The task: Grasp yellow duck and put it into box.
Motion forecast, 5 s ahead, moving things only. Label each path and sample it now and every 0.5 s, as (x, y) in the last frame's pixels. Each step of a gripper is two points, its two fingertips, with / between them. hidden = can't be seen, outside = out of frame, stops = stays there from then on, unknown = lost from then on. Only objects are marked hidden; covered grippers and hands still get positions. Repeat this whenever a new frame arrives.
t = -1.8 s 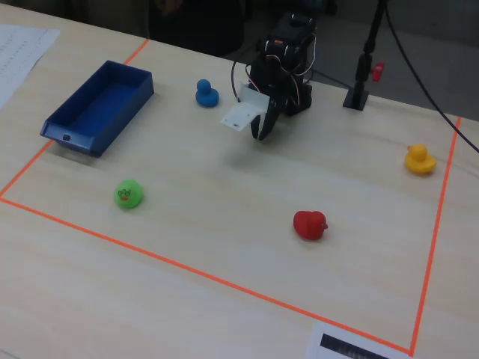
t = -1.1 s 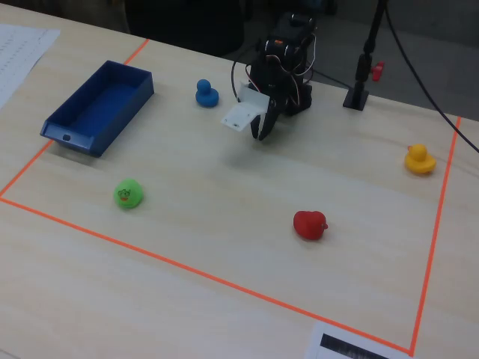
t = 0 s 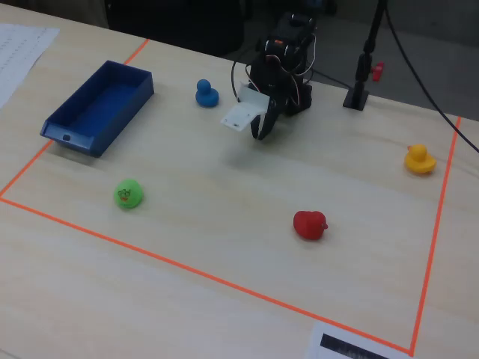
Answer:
yellow rubber duck: (420, 160) (420, 160) (420, 160) (420, 160) (420, 160) (420, 160) (420, 160) (420, 160) (420, 160) (416, 155) (407, 142)
gripper: (257, 140)/(257, 140) (253, 130)/(259, 132) (276, 105)/(305, 112) (328, 95)/(367, 96) (358, 97)/(398, 96) (383, 109)/(423, 107) (402, 124)/(442, 120) (407, 140)/(450, 137) (401, 150)/(443, 151) (399, 159)/(424, 161) (395, 153)/(400, 153)

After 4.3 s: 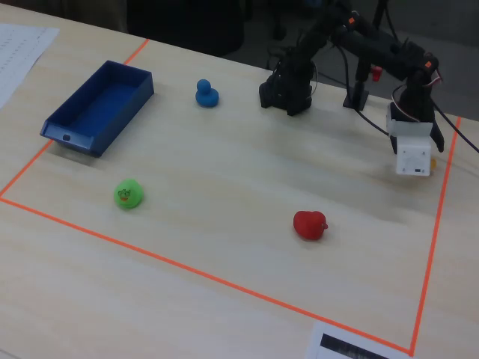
yellow rubber duck: (420, 160) (411, 147) (365, 131) (180, 91) (55, 37) (73, 64) (86, 87) (85, 98) (89, 120) stops
gripper: (400, 155)/(438, 156) (403, 159)/(408, 159) (388, 133)/(394, 134) (162, 86)/(165, 86) (52, 39)/(51, 40) (76, 62)/(76, 65) (89, 85)/(90, 88) (87, 91)/(88, 99) (91, 96)/(91, 96) (153, 105)/(153, 105) (248, 133)/(248, 133)

